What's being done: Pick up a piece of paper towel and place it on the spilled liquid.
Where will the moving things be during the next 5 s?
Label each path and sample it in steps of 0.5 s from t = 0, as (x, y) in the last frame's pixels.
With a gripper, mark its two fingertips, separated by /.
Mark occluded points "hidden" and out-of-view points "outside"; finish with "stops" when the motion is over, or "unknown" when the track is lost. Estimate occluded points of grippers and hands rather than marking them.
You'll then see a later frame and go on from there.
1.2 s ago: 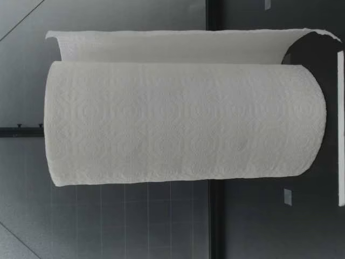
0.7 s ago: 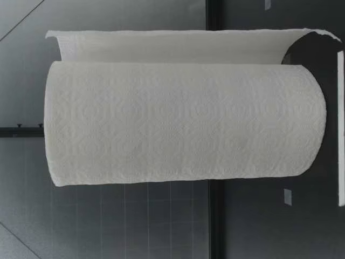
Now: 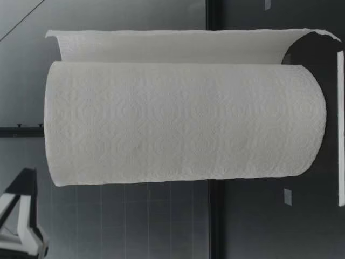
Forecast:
white paper towel sheet: (181, 53) (181, 53) (181, 53) (181, 53) (181, 52) (182, 47) (203, 39) (243, 28) (268, 13) (268, 11) (264, 13)
left gripper: (31, 169)/(0, 159) (42, 161)/(25, 156) (51, 155)/(45, 154) (52, 156)/(46, 155) (52, 157)/(47, 156) (53, 156)/(47, 155) (55, 156)/(49, 154) (57, 156)/(52, 155) (57, 157)/(52, 155) (58, 159)/(53, 158) (59, 162)/(53, 160)
right gripper: outside outside (87, 40)/(76, 9) (111, 49)/(104, 36) (110, 39)/(105, 37) (115, 18)/(109, 19) (142, 4)/(136, 5) outside outside outside outside

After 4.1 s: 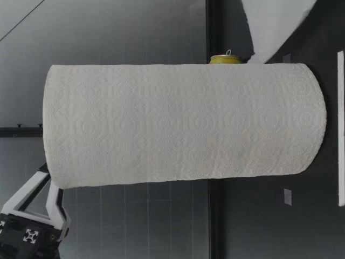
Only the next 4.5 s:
white paper towel sheet: (272, 10) (267, 12) (263, 14) (257, 15) (248, 17) (246, 18) (252, 18) stops
left gripper: (57, 157)/(52, 155) (58, 160)/(53, 158) (59, 163)/(54, 161) (60, 165)/(54, 163) (60, 165)/(54, 163) (60, 165)/(54, 163) (59, 164)/(54, 162) (37, 171)/(32, 169) (4, 183)/(0, 181) outside
right gripper: outside outside outside outside outside (220, 20)/(213, 14) (200, 24)/(187, 7) (131, 29)/(117, 3) (47, 24)/(39, 0) (6, 3)/(0, 0)

